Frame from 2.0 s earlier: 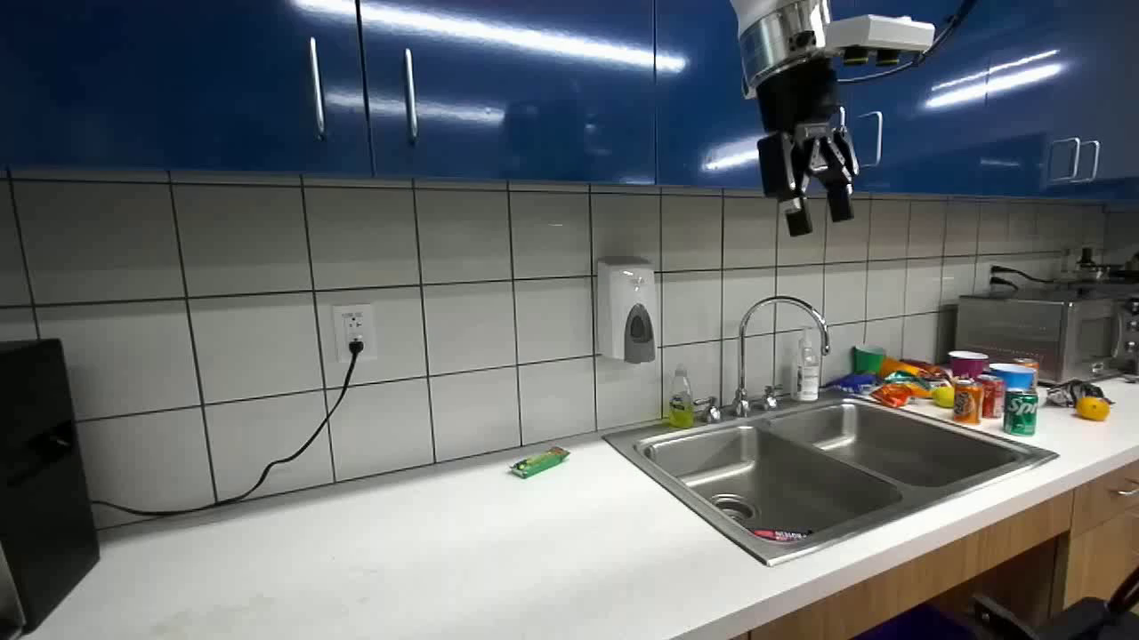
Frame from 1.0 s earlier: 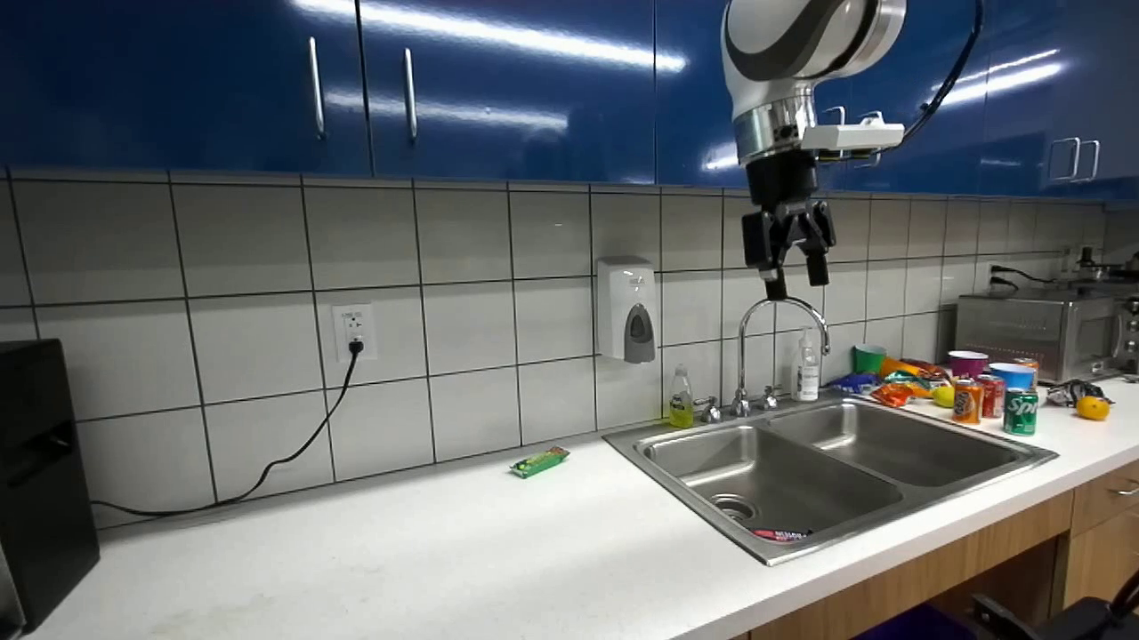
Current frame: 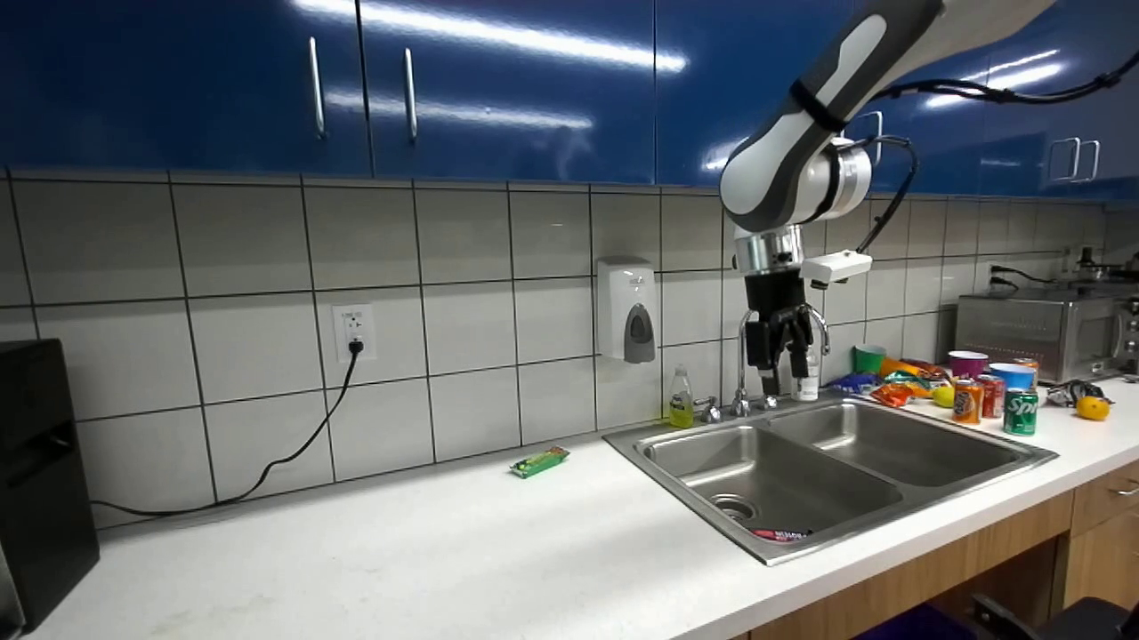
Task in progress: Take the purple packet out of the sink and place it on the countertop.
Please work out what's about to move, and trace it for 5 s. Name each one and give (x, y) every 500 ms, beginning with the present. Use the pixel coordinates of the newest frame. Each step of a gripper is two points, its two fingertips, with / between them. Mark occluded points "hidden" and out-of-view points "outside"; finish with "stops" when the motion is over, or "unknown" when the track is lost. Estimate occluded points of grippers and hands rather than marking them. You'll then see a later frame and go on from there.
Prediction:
gripper: (797, 376)/(775, 393) (797, 415)/(779, 435) (795, 440)/(778, 462) (785, 468)/(769, 491) (780, 487)/(765, 511) (776, 495)/(762, 519) (779, 511)/(766, 537) (781, 515)/(769, 541) (781, 515)/(768, 541) (782, 516)/(769, 542) (794, 504)/(781, 528)

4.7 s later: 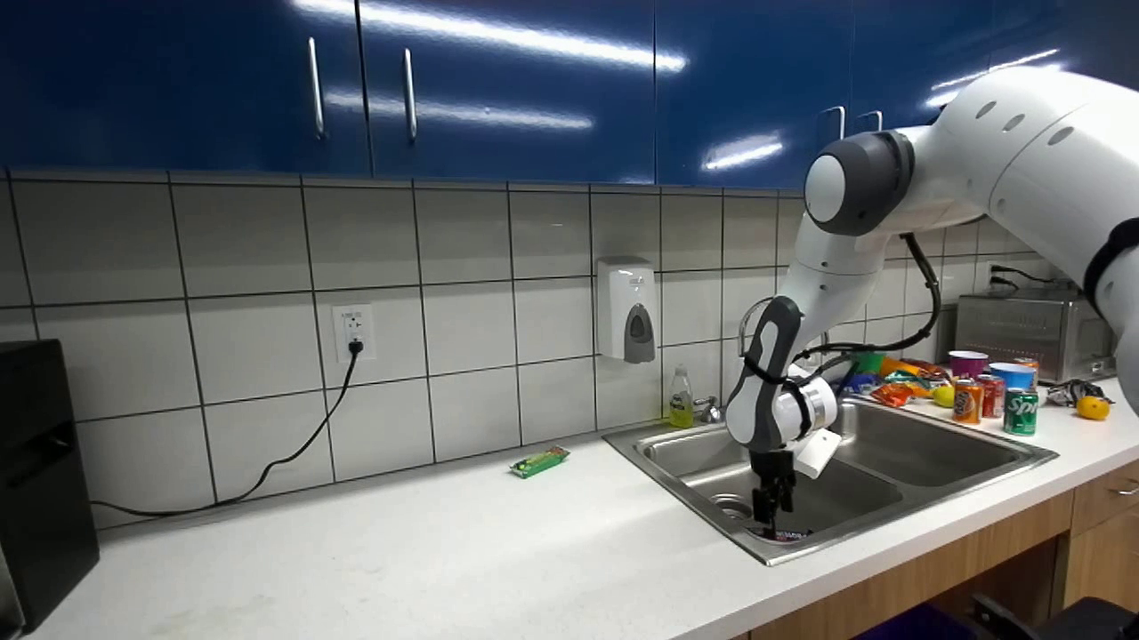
purple protein bar packet: (781, 537) (781, 537) (781, 537) (781, 537) (781, 537) (779, 534) (776, 532) (761, 513) (758, 500) (760, 490) (772, 486)
gripper: (786, 511)/(773, 536) (801, 510)/(790, 532) (797, 523)/(788, 544) (788, 526)/(781, 548) (790, 528)/(782, 549) (789, 532)/(785, 542) (787, 531)/(782, 540) (773, 513)/(768, 522) (767, 500)/(761, 508) (770, 491)/(763, 499) (784, 481)/(777, 490)

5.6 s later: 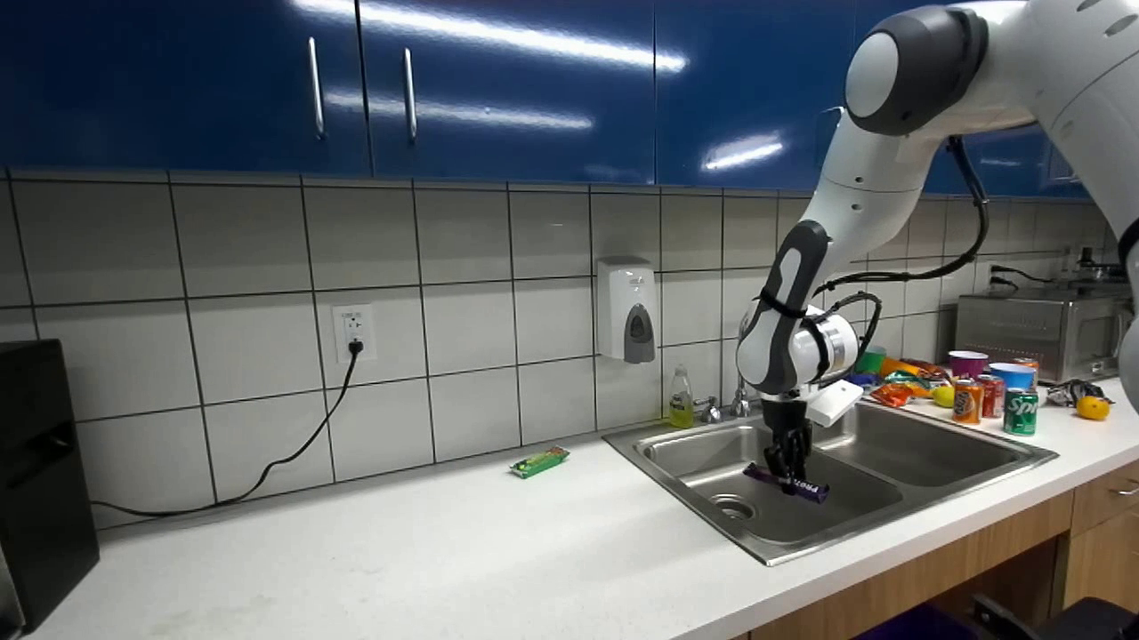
purple protein bar packet: (787, 482) (778, 491) (762, 505) (740, 523) (723, 536) (709, 551) (701, 563) stops
gripper: (798, 482)/(790, 492) (795, 483)/(789, 495) (773, 502)/(768, 517) (750, 517)/(747, 533) (732, 530)/(730, 547) (716, 543)/(716, 561) (710, 556)/(711, 575) (711, 546)/(712, 584) (708, 536)/(708, 576) (705, 510)/(703, 549) (717, 494)/(713, 531)

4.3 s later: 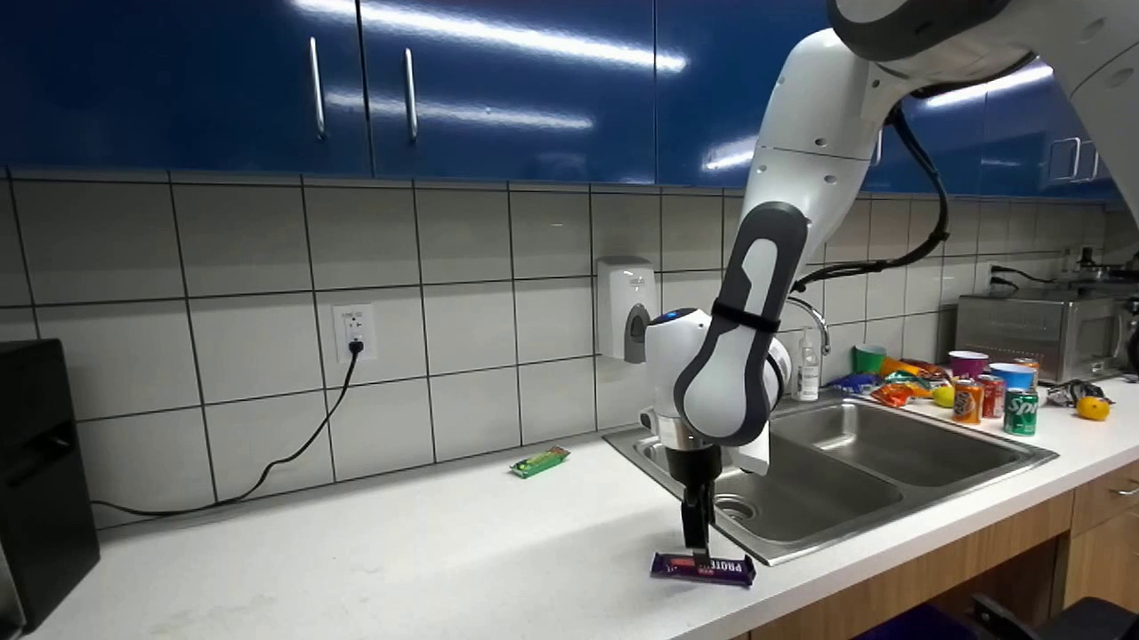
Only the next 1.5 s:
gripper: (705, 522)/(704, 562) (710, 500)/(707, 538) (729, 487)/(723, 524) (733, 485)/(726, 522)

